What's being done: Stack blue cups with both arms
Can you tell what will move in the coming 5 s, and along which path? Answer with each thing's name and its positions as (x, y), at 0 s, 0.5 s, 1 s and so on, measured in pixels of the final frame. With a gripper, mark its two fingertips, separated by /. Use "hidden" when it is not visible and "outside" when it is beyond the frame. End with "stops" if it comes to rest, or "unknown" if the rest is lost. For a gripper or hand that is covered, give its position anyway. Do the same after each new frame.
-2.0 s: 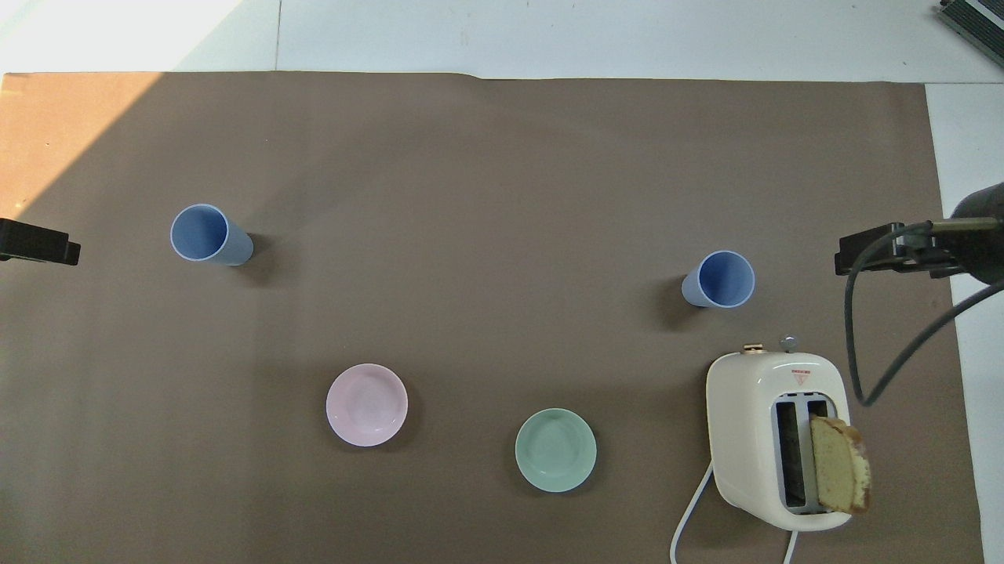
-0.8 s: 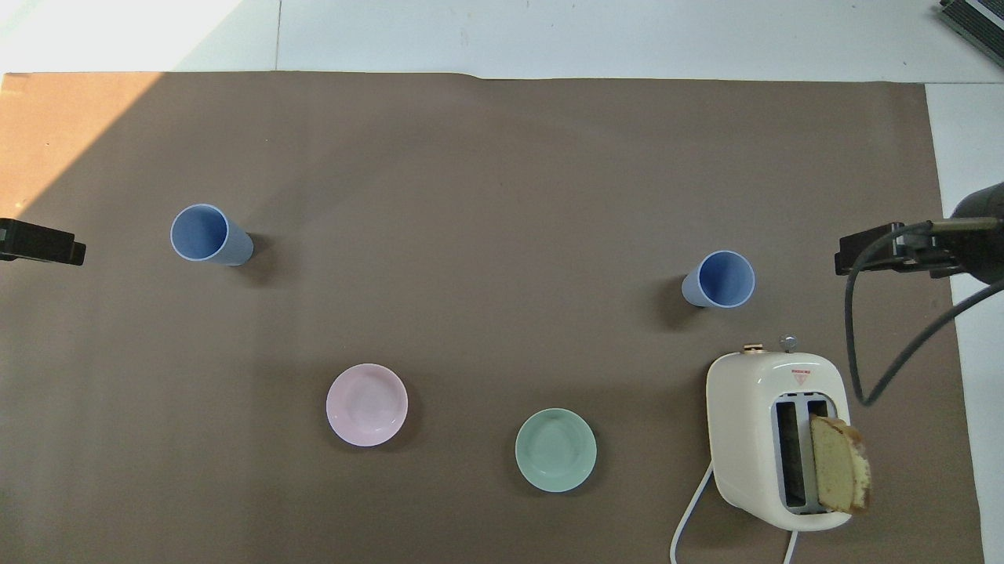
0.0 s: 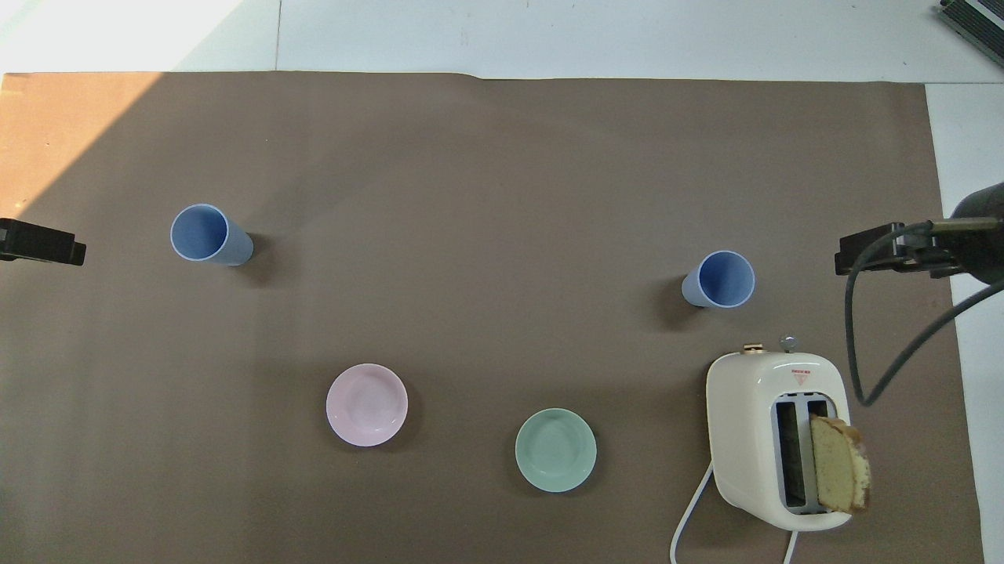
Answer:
robot's left gripper: (73, 253)/outside (73, 253)/outside (73, 253)/outside (74, 253)/outside (74, 253)/outside (75, 253)/outside (90, 250)/(4, 241) (123, 240)/(43, 232) (153, 231)/(81, 224) (193, 230)/(130, 225) (207, 224)/(164, 222)

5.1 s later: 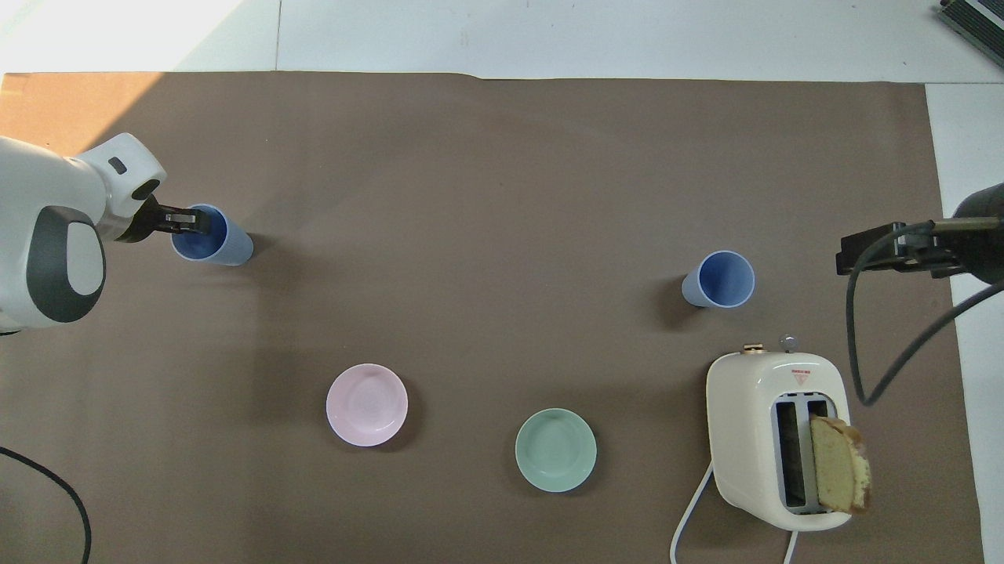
blue cup: (210, 235) (218, 231) (274, 223) (393, 240) (475, 278) stops
blue cup: (718, 279) (718, 279) (718, 279) (718, 279) (718, 279) (718, 279) (718, 279) (718, 279) (718, 278) (716, 271) (692, 255)
robot's left gripper: (204, 226)/(167, 224) (191, 228)/(187, 227) (226, 217)/(223, 216) (375, 236)/(371, 236) (455, 273)/(450, 272) (455, 262)/(415, 258) (384, 233)/(321, 228) (238, 228)/(167, 223) (67, 222)/outside (49, 259)/outside (52, 264)/outside
robot's right gripper: (935, 267)/(845, 265) (935, 267)/(845, 265) (935, 267)/(845, 265) (938, 264)/(849, 261) (938, 268)/(851, 263) (892, 262)/(814, 257) (828, 271)/(762, 267) (787, 278)/(729, 274) (764, 282)/(727, 279) (744, 277)/(741, 276) (720, 257)/(716, 257)

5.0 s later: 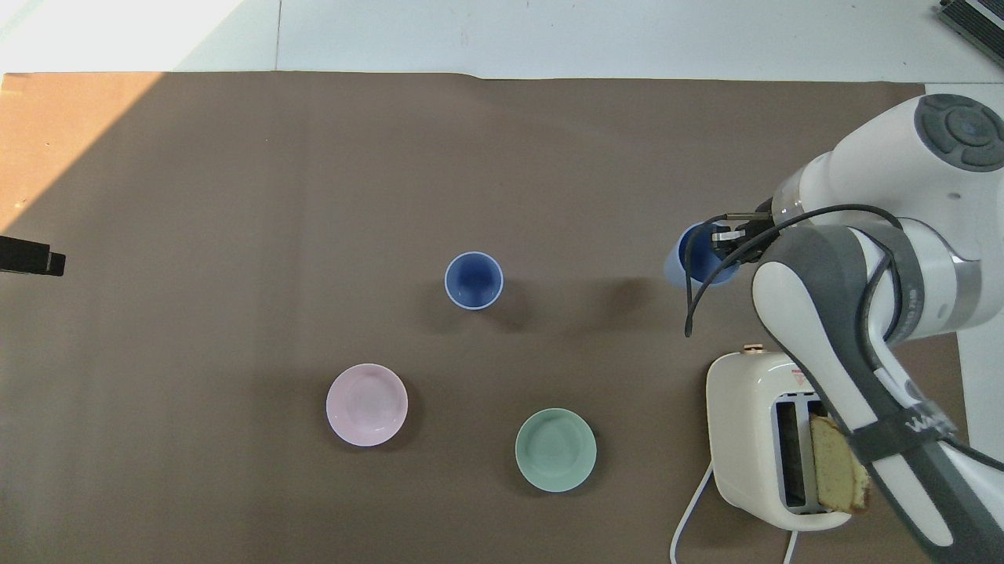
blue cup: (701, 255) (597, 247) (511, 248) (477, 257) (475, 263) (473, 271) stops
robot's left gripper: (52, 263)/outside (59, 258)/outside (55, 254)/outside (59, 249)/outside (49, 252)/outside (59, 256)/outside (55, 256)/outside (56, 256)/outside (56, 256)/outside (59, 256)/outside (82, 255)/outside
robot's right gripper: (727, 259)/(723, 259) (628, 254)/(624, 254) (548, 255)/(544, 254) (509, 264)/(505, 263) (508, 271)/(505, 271) (505, 274)/(501, 274) (528, 275)/(477, 267) (625, 238)/(553, 230) (784, 226)/(701, 225) (863, 236)/(774, 230) (938, 234)/(850, 222)

